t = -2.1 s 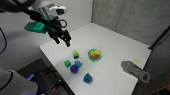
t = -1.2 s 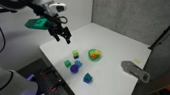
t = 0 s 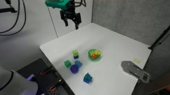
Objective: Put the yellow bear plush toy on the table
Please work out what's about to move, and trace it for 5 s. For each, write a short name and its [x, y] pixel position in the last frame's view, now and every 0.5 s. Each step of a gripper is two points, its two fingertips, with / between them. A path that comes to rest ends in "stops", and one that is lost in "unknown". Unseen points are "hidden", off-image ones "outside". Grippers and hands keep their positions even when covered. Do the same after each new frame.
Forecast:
gripper: [76, 30]/[67, 27] [83, 33]/[75, 30] [89, 38]/[82, 34] [95, 43]/[89, 38] [98, 47]/[94, 41] [98, 47]/[94, 41] [96, 51]/[94, 45] [97, 52]/[95, 47] [97, 54]/[96, 49] [97, 55]/[96, 50] [97, 54]/[96, 51]

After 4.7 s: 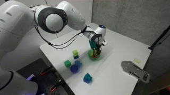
yellow bear plush toy: [98, 53] [98, 53] [96, 50] [94, 47] [89, 47] [83, 48] [79, 48] [77, 49] [75, 48] [71, 46] [70, 44]
gripper: [97, 55]/[96, 50] [97, 54]/[96, 51] [95, 49]/[95, 48] [92, 46]/[92, 46] [86, 46]/[85, 45] [79, 47]/[78, 47] [77, 48]/[76, 47] [75, 49]/[75, 48] [73, 47]/[72, 47] [69, 45]/[69, 45] [68, 44]/[67, 44]

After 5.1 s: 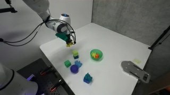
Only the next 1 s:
yellow bear plush toy: [70, 44] [71, 46] [71, 49]
gripper: [68, 44]/[67, 44] [69, 46]/[68, 45] [70, 48]/[70, 47]

